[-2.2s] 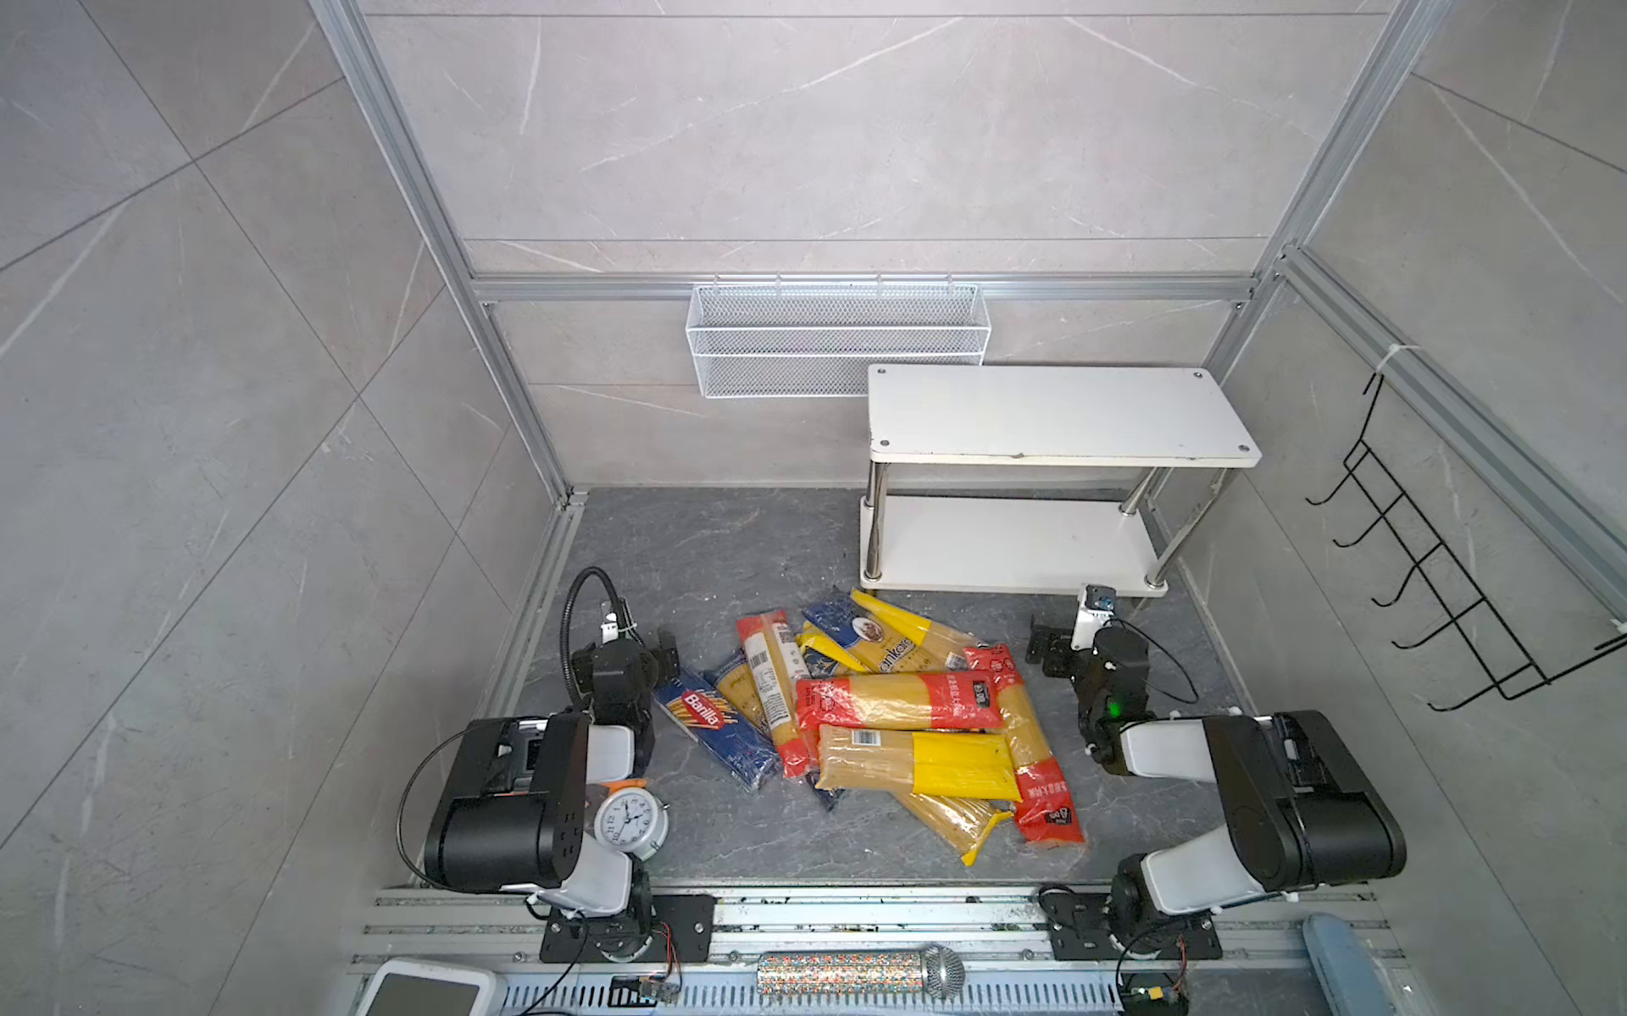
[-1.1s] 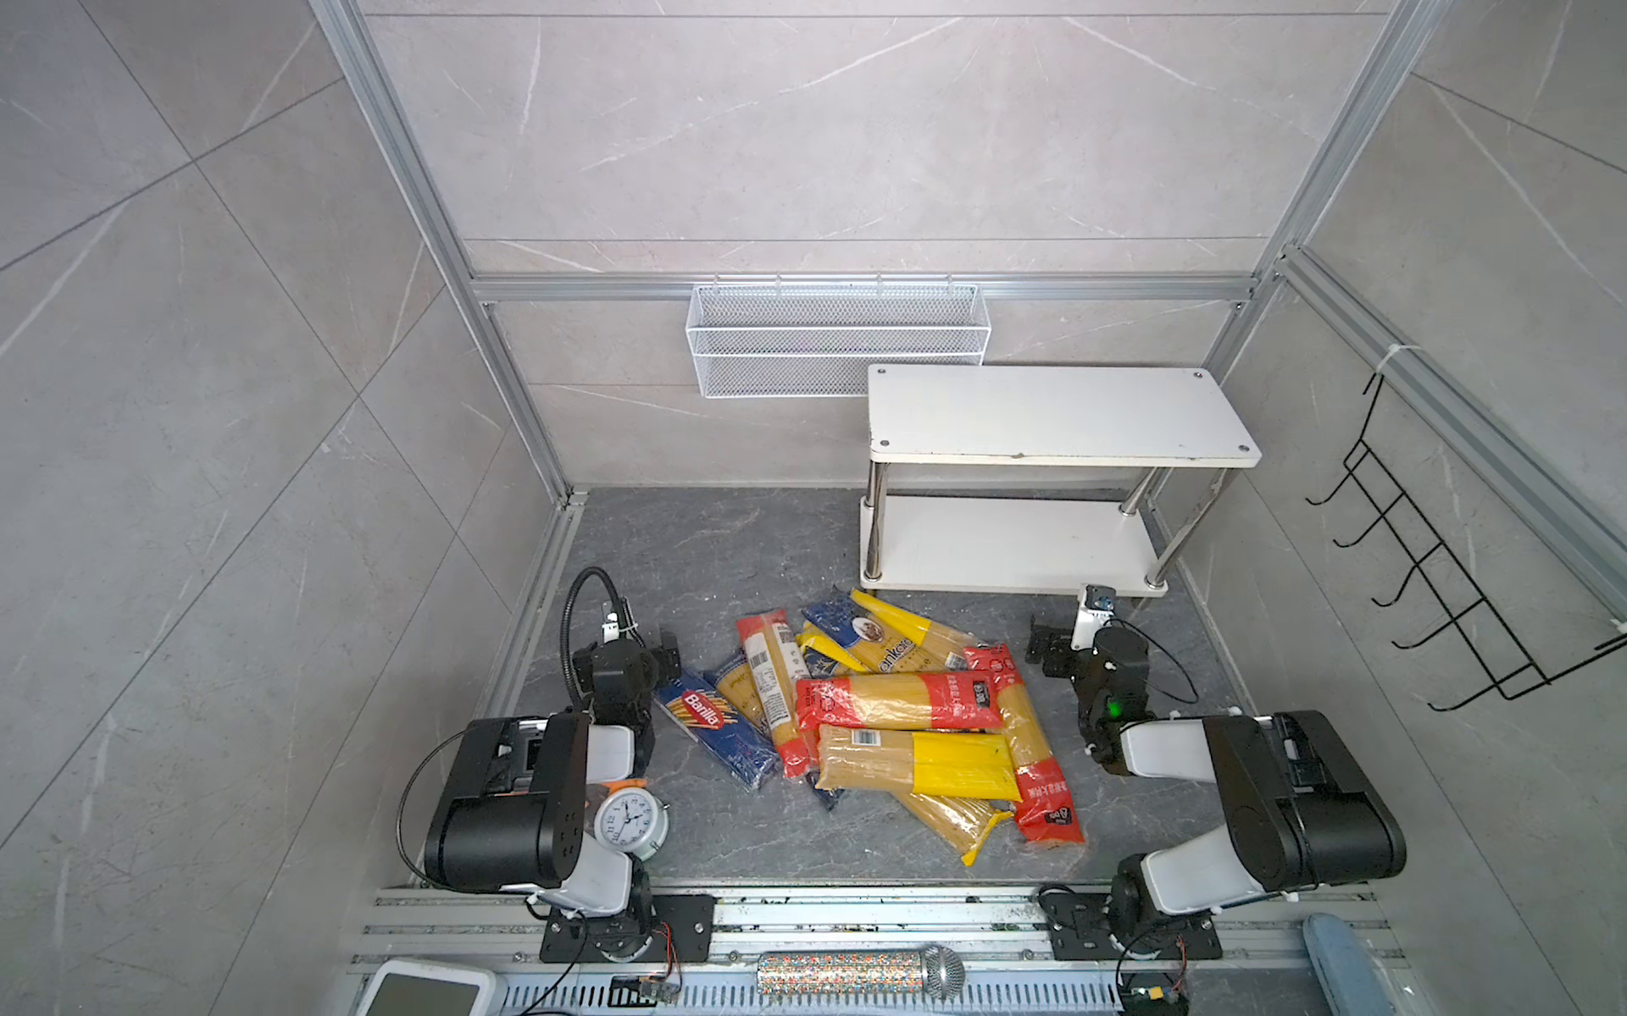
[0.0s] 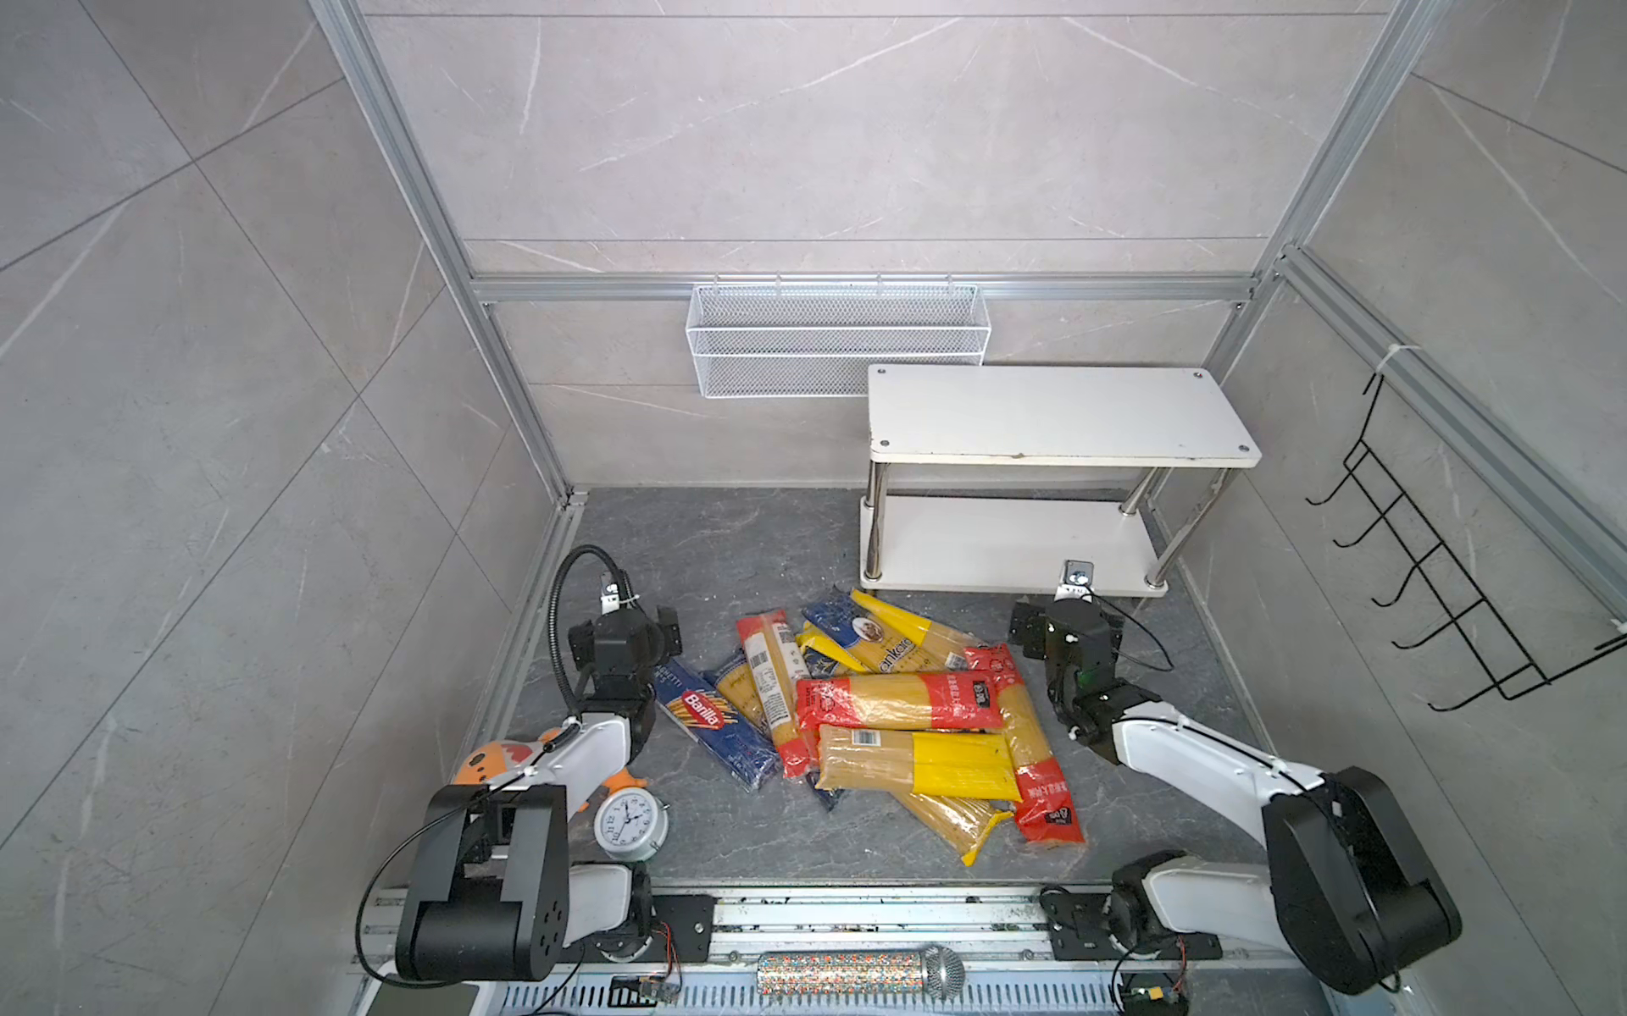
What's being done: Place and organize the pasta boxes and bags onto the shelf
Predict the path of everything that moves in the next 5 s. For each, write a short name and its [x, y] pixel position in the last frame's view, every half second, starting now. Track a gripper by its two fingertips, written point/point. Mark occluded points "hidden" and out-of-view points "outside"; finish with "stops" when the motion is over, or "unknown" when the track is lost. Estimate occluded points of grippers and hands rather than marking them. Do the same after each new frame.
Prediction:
spaghetti bag with yellow half and clear label end: [918, 762] [918, 762] [918, 762] [918, 762] [918, 762] [920, 762] [923, 770] [924, 774] [926, 731] [964, 623] [1045, 451]
left gripper: [577, 635]/[669, 617] [632, 620]/[727, 618] [646, 636]/[746, 644] [627, 653]/[734, 663] [624, 663]/[731, 674] [627, 665]/[734, 675] [626, 666]/[733, 676] [620, 671]/[727, 679] [618, 671]/[725, 679] [621, 659]/[730, 667] [635, 641]/[744, 646]
right gripper: [1017, 615]/[1111, 627] [977, 650]/[1067, 631] [916, 751]/[980, 688] [889, 807]/[920, 723] [879, 806]/[904, 727] [884, 786]/[909, 722] [892, 773]/[925, 725] [900, 761]/[944, 726] [909, 723]/[953, 692] [948, 626]/[998, 603] [1025, 453]/[1080, 445]

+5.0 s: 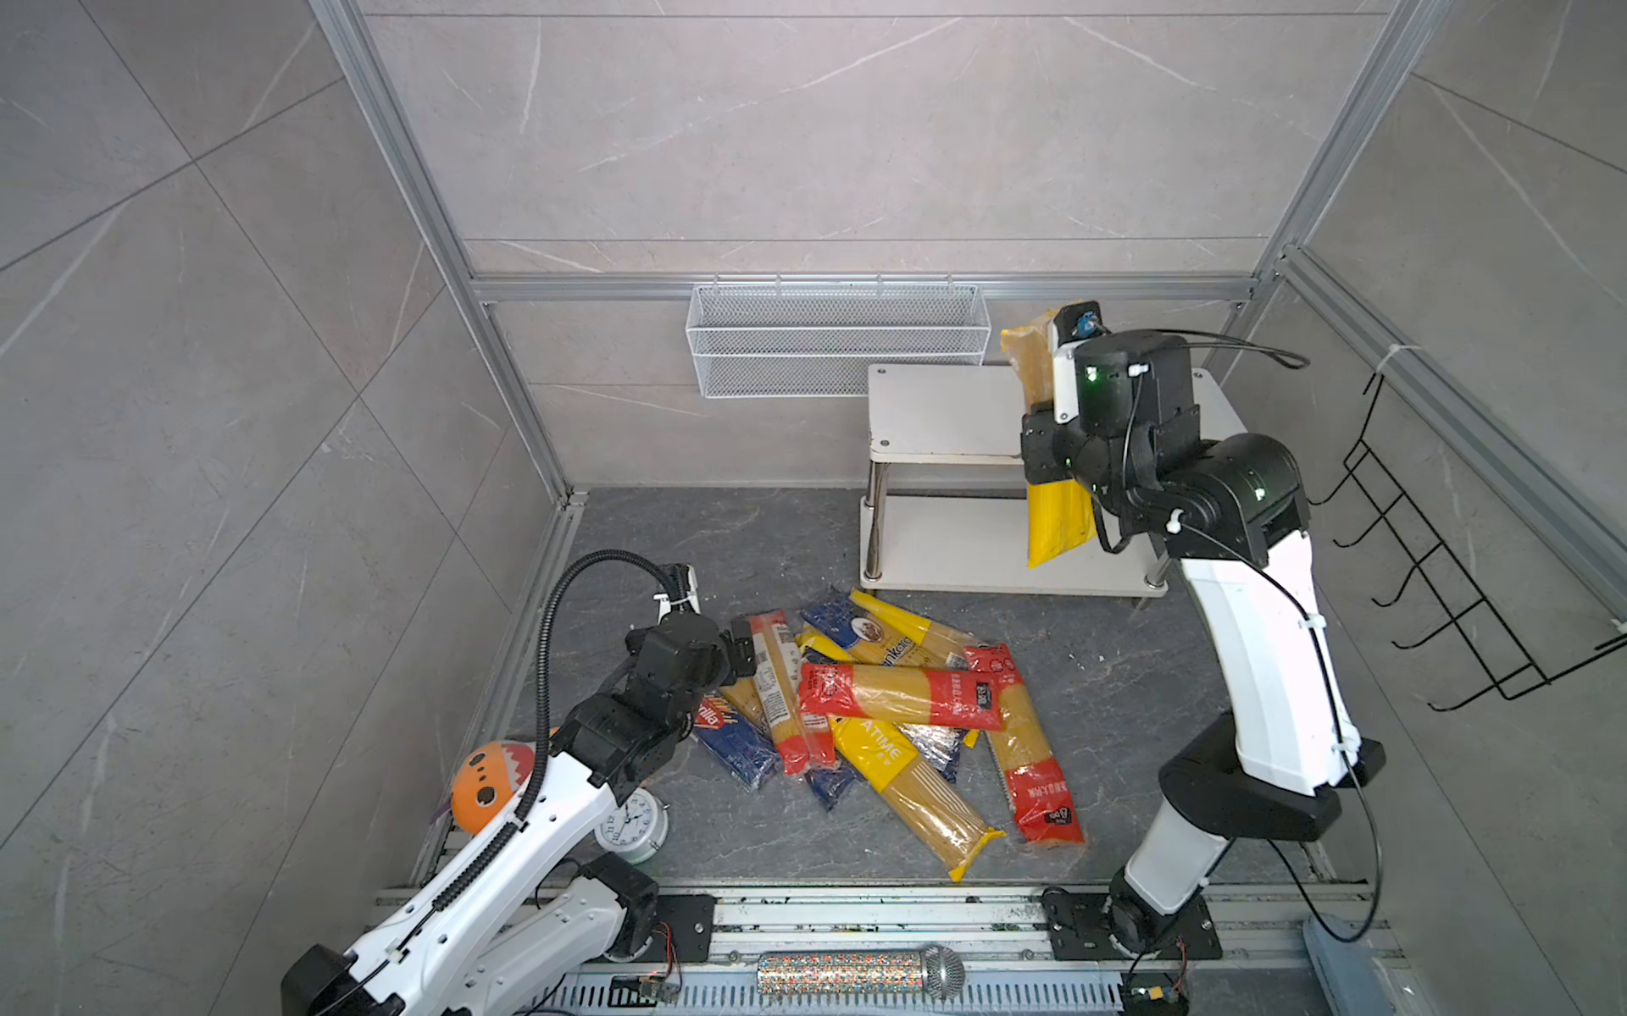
spaghetti bag with yellow half and clear label end: [1050, 439] [1145, 377] [1186, 363] [1175, 384] [1160, 407] [1156, 417] [1173, 413] [1198, 409] [1211, 409] stops
left gripper: [636, 640]/[745, 645] [654, 620]/[761, 627] [663, 609]/[770, 615] [666, 602]/[773, 606] [671, 598]/[778, 602] [675, 602]/[781, 608] [661, 616]/[769, 624] [662, 614]/[770, 623] [670, 603]/[777, 610] stops
right gripper: [1030, 442]/[1086, 434] [1109, 371]/[1172, 373] [1145, 353]/[1213, 358] [1135, 364]/[1203, 368] [1119, 389]/[1200, 393] [1119, 421]/[1213, 426] [1139, 432]/[1222, 437] [1159, 430]/[1235, 436] [1166, 433]/[1243, 437] [1166, 437]/[1246, 439] [1153, 447]/[1249, 447]

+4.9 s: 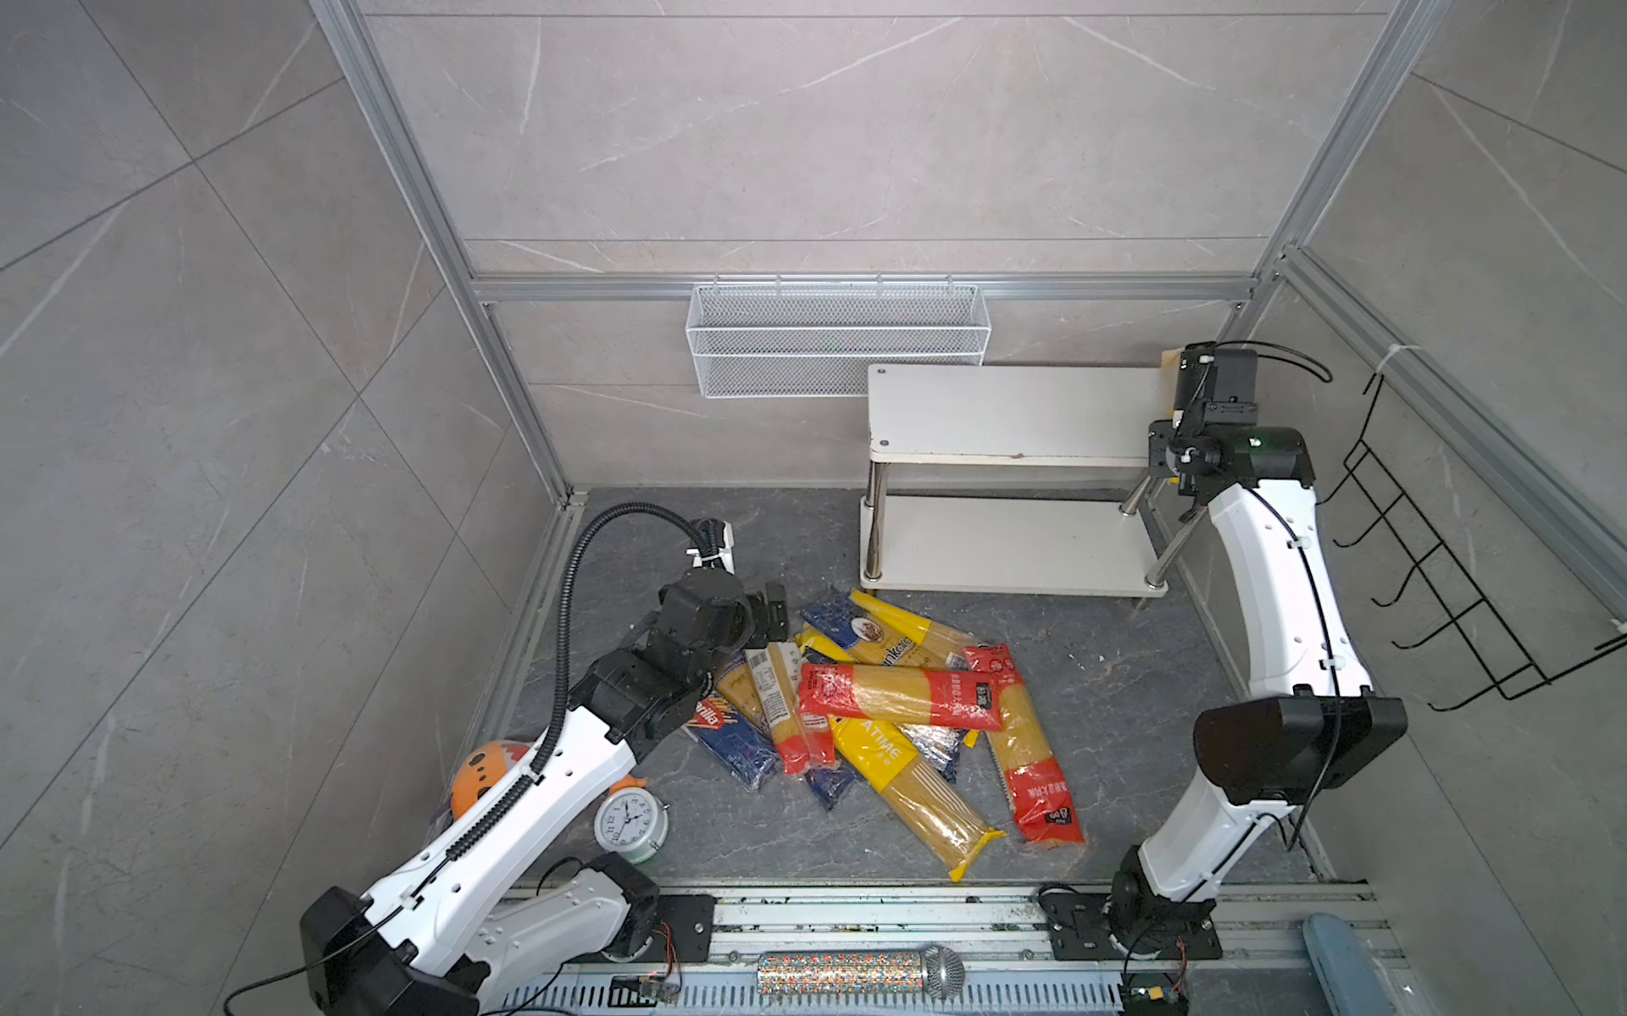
left gripper: [669, 597]/[778, 602] [669, 599]/[778, 607] [678, 599]/[787, 609] [688, 598]/[797, 610] [694, 597]/[803, 610] [688, 607]/[797, 621] [673, 636]/[782, 651] [658, 665]/[766, 682] [649, 688]/[753, 708] stops
right gripper: [1157, 444]/[1248, 444] [1145, 454]/[1251, 454] [1146, 465]/[1253, 465] [1157, 471]/[1260, 471] [1166, 470]/[1269, 471] [1147, 488]/[1258, 491] [1080, 567]/[1193, 565] [991, 659]/[1085, 631] [928, 700]/[986, 640] [908, 715]/[940, 650] [898, 719]/[923, 660]

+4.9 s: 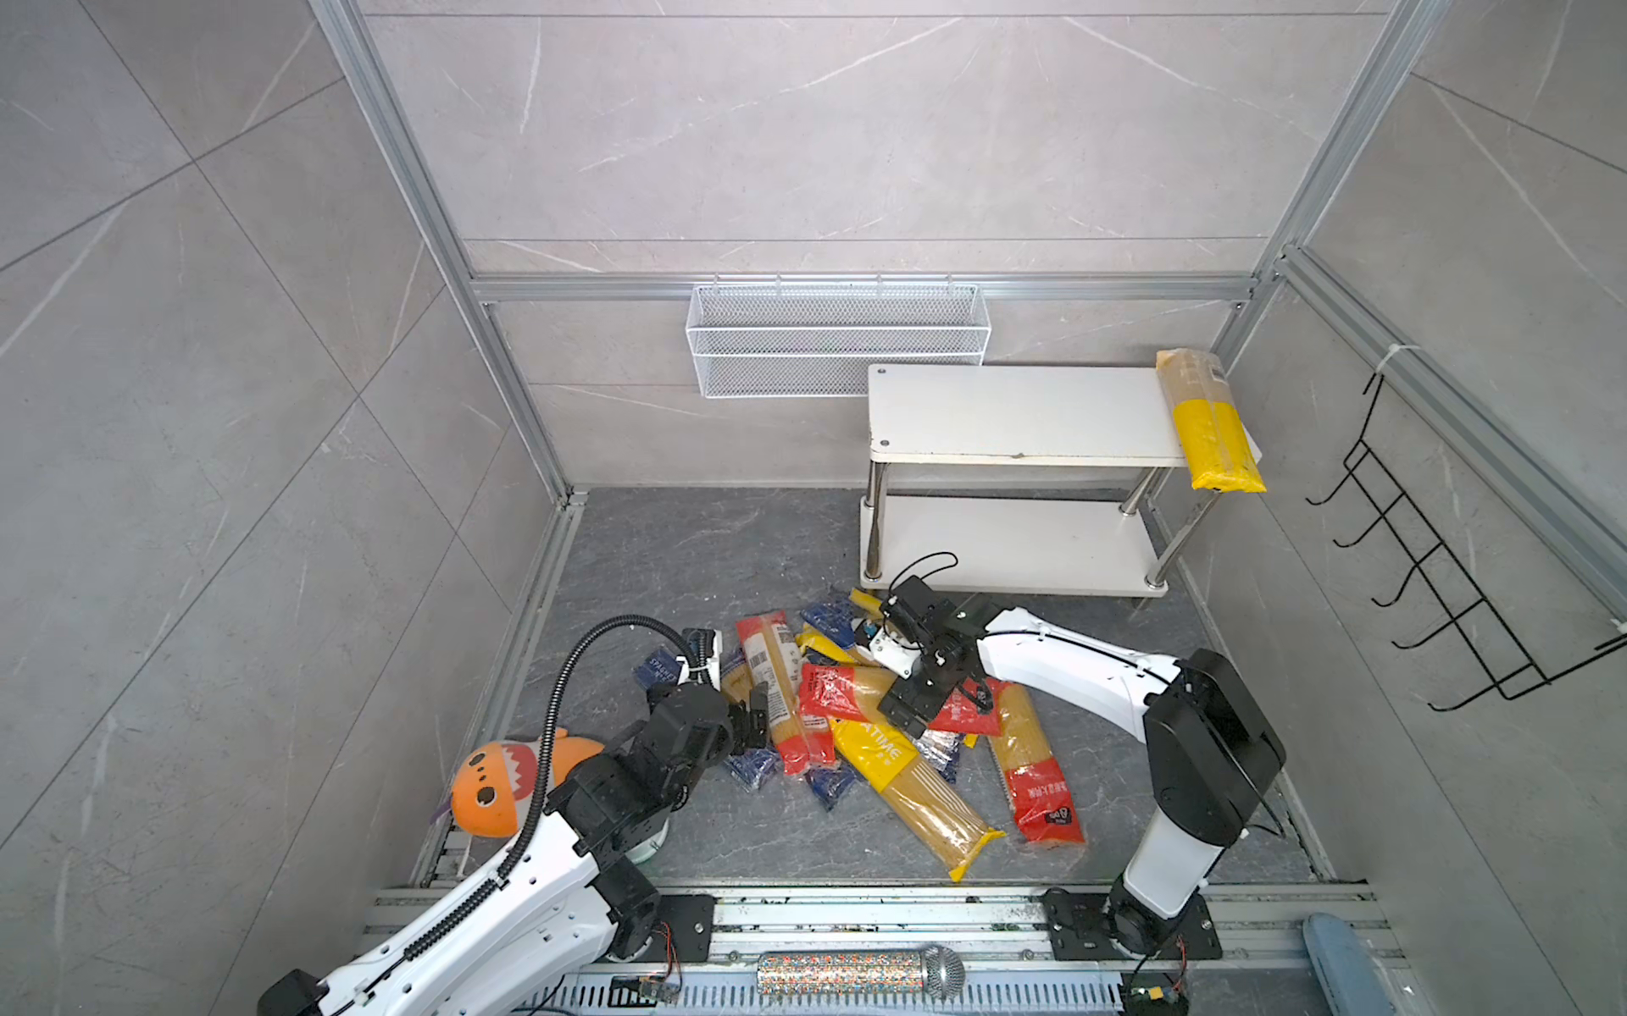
red-ended spaghetti bag: [900, 696] [898, 701] [897, 708] [904, 713] [915, 631] [1011, 486] [1121, 381] [1164, 371] [1153, 411] stops
left gripper: [656, 698]/[760, 716] [651, 701]/[755, 719] [647, 705]/[751, 722] [643, 704]/[750, 722] [641, 690]/[750, 708] [654, 669]/[761, 688] [671, 655]/[780, 671] [695, 631]/[802, 651] [697, 628]/[803, 648] [689, 627]/[796, 650] [681, 635]/[788, 655]
right gripper: [900, 719]/[925, 658] [888, 721]/[913, 667] [887, 723]/[918, 680] [892, 724]/[927, 686] [906, 653]/[948, 617] [995, 516]/[1048, 494] [1088, 401]/[1149, 399] [1129, 392]/[1192, 394] [1115, 382]/[1185, 384] [1093, 389]/[1200, 391] [1053, 414]/[1169, 414]

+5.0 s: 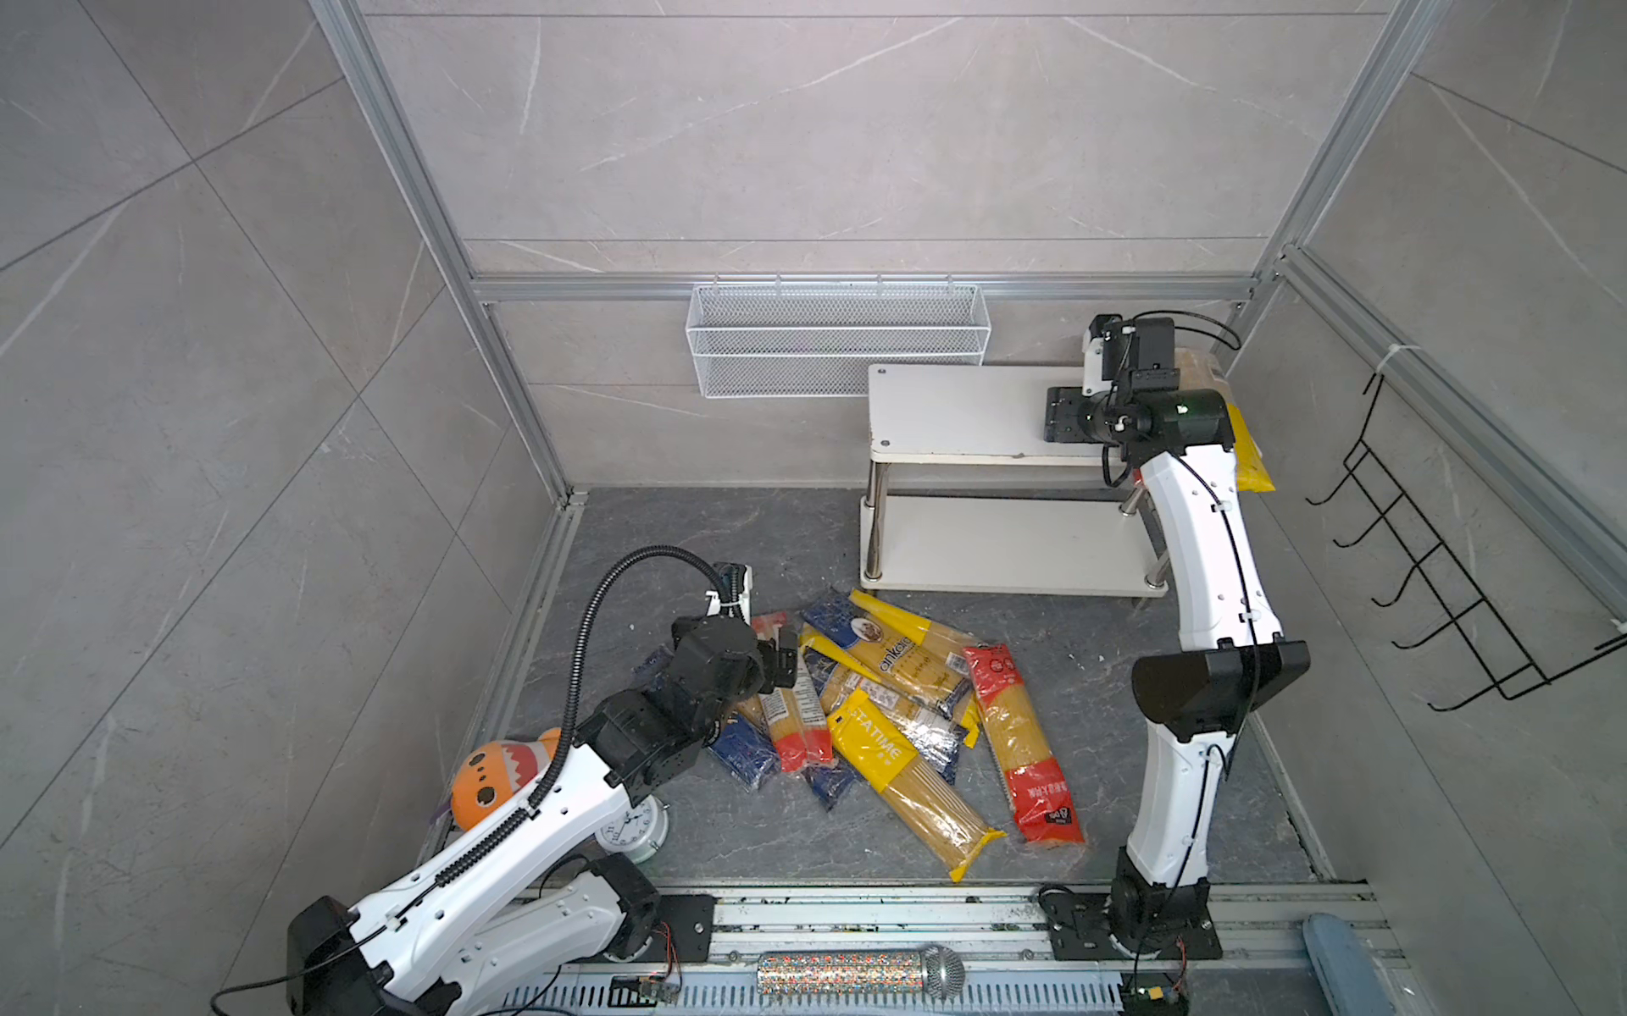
yellow-topped spaghetti bag: [915, 787] [915, 787] [915, 787] [915, 787] [914, 787] [911, 784] [907, 781] [902, 777] [917, 726] [974, 560] [1044, 401]
left gripper: [681, 635]/[788, 655] [684, 635]/[791, 655] [674, 637]/[781, 655] [645, 668]/[754, 686] [652, 690]/[758, 708] [655, 686]/[761, 704] [659, 682]/[764, 700] [648, 686]/[755, 703] [634, 688]/[741, 710] [640, 673]/[749, 695] [664, 649]/[773, 670]
right gripper: [1053, 414]/[1169, 414] [1063, 406]/[1180, 406] [993, 456]/[1108, 449] [927, 661]/[1013, 625] [911, 791]/[971, 737] [904, 798]/[957, 752] [898, 805]/[944, 766] [896, 800]/[938, 768] [911, 751]/[959, 720] [960, 592]/[1017, 571] [1018, 430]/[1081, 428]

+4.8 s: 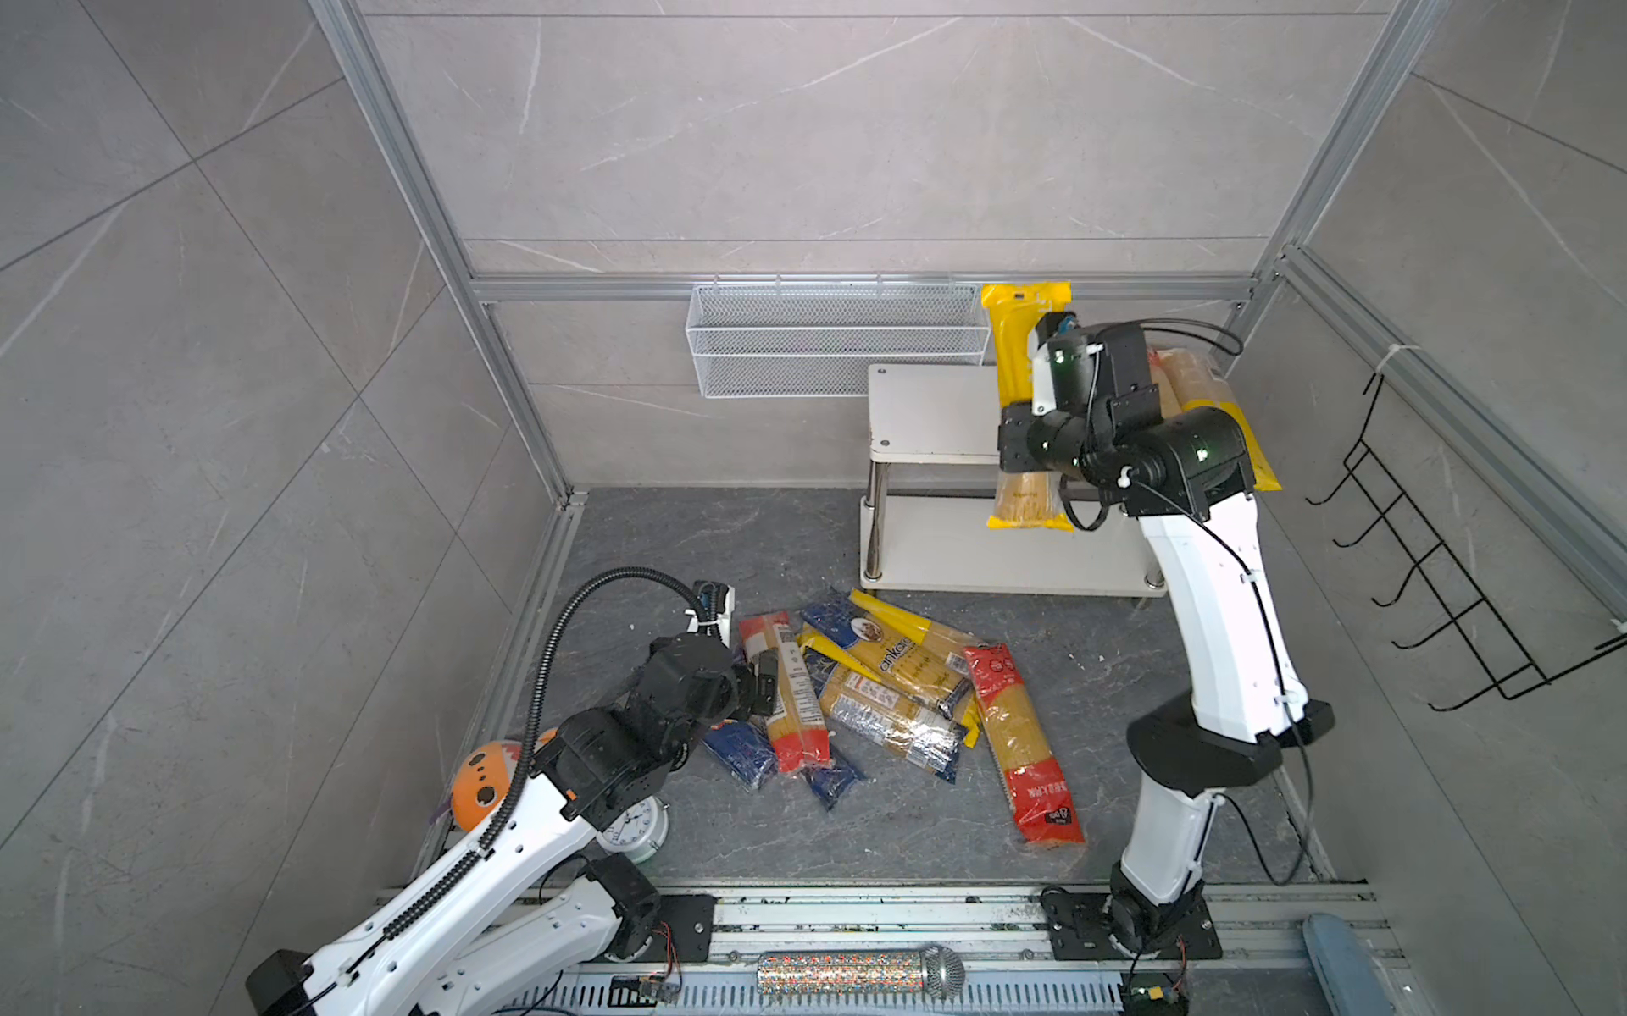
yellow-topped spaghetti bag: [1030, 409] [1074, 385] [1095, 378] [1083, 404] stops
red-ended spaghetti bag: [1025, 744] [1025, 744] [1025, 744] [1025, 744] [1025, 744] [1025, 744] [1025, 744] [1024, 744] [1016, 741] [1008, 737] [1023, 688]
left gripper: [658, 653]/[768, 673] [676, 642]/[784, 665] [689, 632]/[796, 658] [688, 633]/[795, 658] [671, 636]/[780, 658] [647, 651]/[758, 674] [641, 666]/[752, 690] stops
right gripper: [1004, 439]/[1068, 437] [1045, 412]/[1109, 411] [1064, 396]/[1132, 396] [1045, 392]/[1137, 394] [1010, 476]/[1116, 477] [995, 573]/[1104, 575] [995, 675]/[1088, 672] [986, 737]/[1066, 727] [988, 743]/[1049, 734] [989, 749]/[1032, 741] [1002, 710]/[1049, 702]

